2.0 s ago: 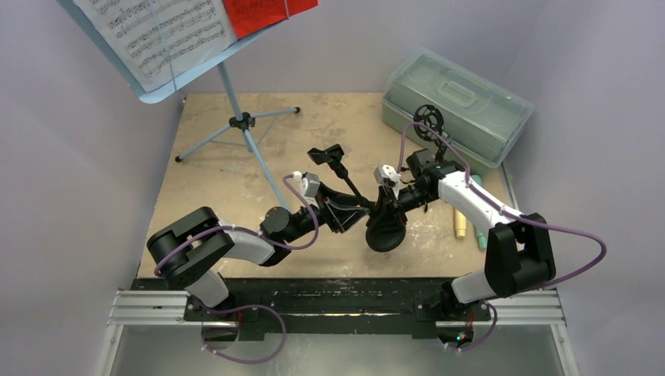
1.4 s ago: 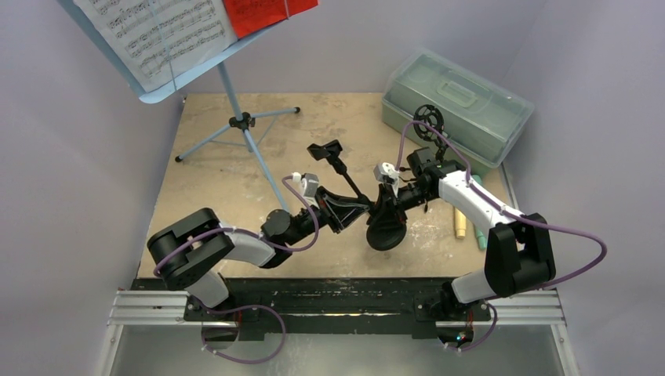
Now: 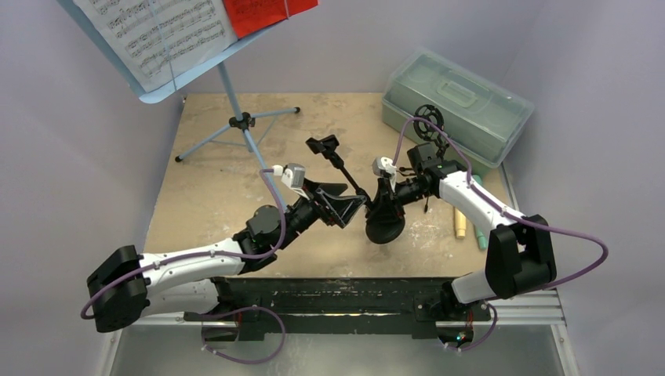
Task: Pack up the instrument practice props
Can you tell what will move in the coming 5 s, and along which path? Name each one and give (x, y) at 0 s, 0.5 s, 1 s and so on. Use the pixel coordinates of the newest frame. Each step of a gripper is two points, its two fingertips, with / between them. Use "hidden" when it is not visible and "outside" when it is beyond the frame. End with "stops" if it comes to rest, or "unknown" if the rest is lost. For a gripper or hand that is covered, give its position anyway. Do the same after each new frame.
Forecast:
black round-base microphone stand: (362, 194) (362, 197) (362, 199) (363, 200) (364, 198) (366, 192) (367, 183) (369, 184) (371, 187) (374, 195) (376, 202)
robot's left gripper: (347, 186)/(364, 196) (351, 195)/(363, 208) (352, 195)/(361, 205) (359, 201)/(365, 206) (363, 199)/(367, 203) (373, 191)/(375, 191) (362, 194)/(380, 193) (321, 145)/(343, 154) (342, 111)/(344, 111) (320, 126)/(337, 130) (339, 199)/(348, 208)

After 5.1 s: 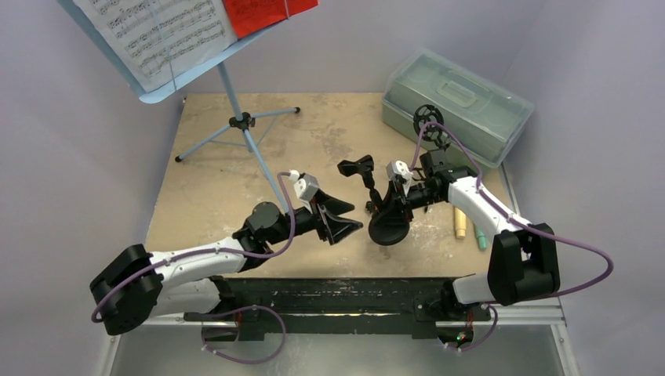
black round-base microphone stand: (376, 204) (376, 204) (377, 204) (377, 204) (377, 206) (377, 205) (367, 193) (348, 156) (351, 115) (356, 107) (359, 104)
robot's left gripper: (353, 207)/(361, 221) (356, 179)/(366, 194) (369, 181)/(372, 185) (371, 192)/(372, 193) (373, 203)/(380, 214) (379, 199)/(384, 206) (371, 188)/(373, 190) (346, 137)/(349, 139) (351, 105)/(355, 106) (356, 95)/(373, 100) (341, 116)/(362, 124)
robot's right gripper: (373, 222)/(372, 218) (373, 222)/(372, 219) (373, 222)/(372, 219) (372, 222)/(372, 219) (373, 222)/(372, 218) (373, 222)/(372, 218) (374, 225)/(372, 205) (384, 212)/(387, 189) stops

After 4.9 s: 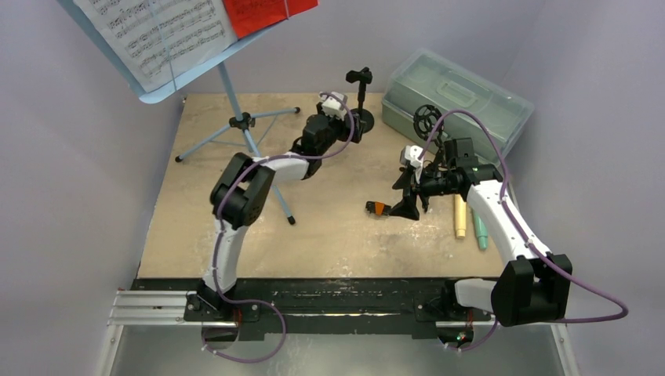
light blue tripod music stand: (215, 75) (215, 75) (215, 75) (215, 75) (215, 75) (215, 75) (216, 74) (220, 72) (256, 84) (276, 92) (308, 83)
red music sheet: (265, 10) (265, 10) (265, 10) (265, 10) (265, 10) (265, 10) (267, 10) (274, 10) (314, 19) (339, 28) (373, 26)
robot's left gripper: (345, 115)/(366, 122) (329, 156)/(351, 168) (280, 168)/(309, 171) (264, 152)/(289, 146) (267, 144)/(290, 137) (245, 146)/(269, 138) (251, 167)/(263, 163) (257, 156)/(259, 155) (280, 168)/(282, 168) (294, 179)/(296, 179) (315, 171)/(317, 171)

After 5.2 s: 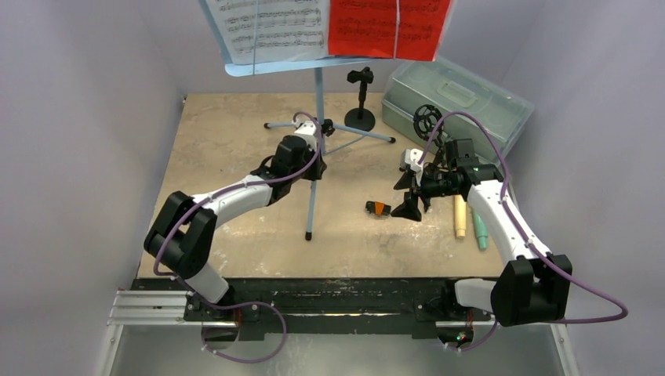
robot's left gripper: (324, 167)/(326, 167) (308, 171)/(327, 175) (287, 187)/(313, 192) (273, 187)/(301, 195) (269, 183)/(298, 190) (268, 181)/(297, 188) (269, 179)/(298, 186) stops
robot's right gripper: (391, 213)/(394, 189) (391, 215)/(394, 191) (400, 215)/(404, 187) (418, 176)/(428, 141) (426, 152)/(441, 114) (429, 128)/(448, 88) (427, 75)/(450, 50) (428, 42)/(447, 31) (425, 42)/(439, 36) (423, 43)/(430, 39) (424, 33)/(431, 26)

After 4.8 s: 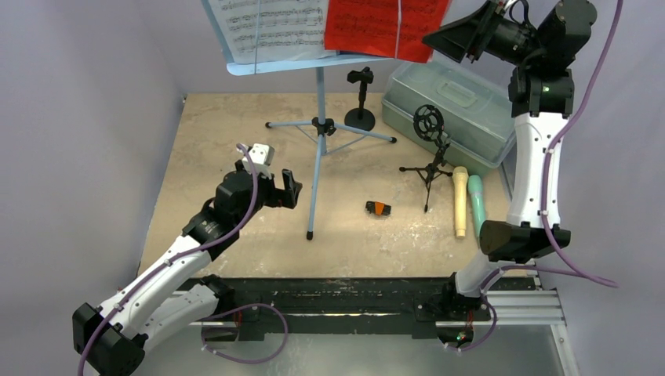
red music sheet: (384, 25) (387, 25) (400, 21) (432, 12) (447, 24) (422, 81) (398, 138) (381, 181) (372, 174) (373, 173) (341, 180)
robot's left gripper: (272, 178)/(301, 184) (274, 179)/(302, 185) (278, 179)/(305, 184) (279, 179)/(306, 184) (278, 178)/(306, 184) (287, 176)/(312, 184) (308, 166)/(326, 190) (332, 176)/(352, 207) (318, 163)/(343, 185) (328, 169)/(333, 172) (312, 167)/(312, 167)
robot's right gripper: (424, 37)/(430, 32) (427, 25)/(430, 20) (436, 4)/(436, 4) outside outside outside (454, 103)/(454, 103) (412, 157)/(412, 157) (406, 164)/(406, 164) (402, 167)/(402, 167) (396, 180)/(403, 166)

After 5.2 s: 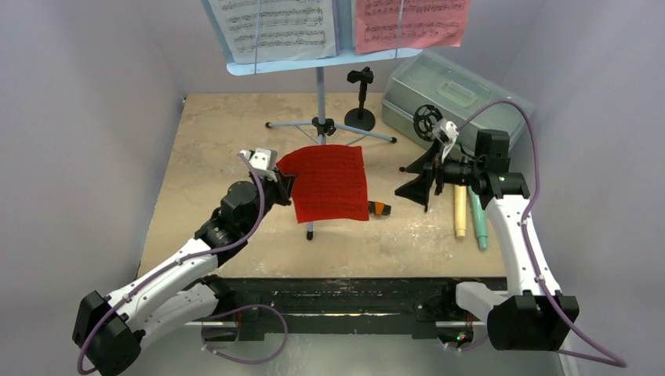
red music sheet: (327, 183) (275, 149) (237, 126) (230, 126) stops
robot's left gripper: (295, 174)/(295, 174) (242, 151)/(242, 151) (206, 129)/(206, 129) (184, 144)/(202, 125) (219, 165)/(238, 148) (245, 169)/(269, 167) (245, 173)/(269, 172) stops
robot's right gripper: (396, 191)/(405, 170) (398, 201)/(408, 176) (399, 204)/(409, 178) (399, 206)/(409, 180) (399, 208)/(408, 181) (407, 198)/(416, 167) (419, 161)/(433, 124) (430, 137)/(452, 97) (443, 98)/(475, 59) (469, 21)/(503, 2) (480, 6)/(491, 3)

